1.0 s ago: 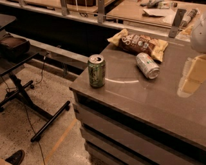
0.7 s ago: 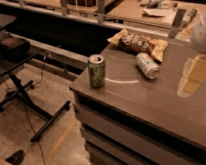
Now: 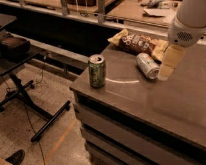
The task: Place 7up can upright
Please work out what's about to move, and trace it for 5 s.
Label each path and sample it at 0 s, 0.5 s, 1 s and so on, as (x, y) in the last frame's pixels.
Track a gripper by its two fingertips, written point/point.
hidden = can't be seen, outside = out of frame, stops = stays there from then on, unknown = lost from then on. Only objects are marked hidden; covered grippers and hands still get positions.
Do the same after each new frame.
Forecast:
robot gripper with yellow fingers: (162, 79)/(168, 58) (155, 76)/(165, 58) (148, 74)/(163, 57) (143, 73)/(162, 56) (139, 73)/(164, 54) (136, 73)/(167, 53) (137, 75)/(170, 55) (141, 78)/(173, 60) (147, 80)/(166, 68) (151, 79)/(163, 70) (151, 78)/(162, 69)

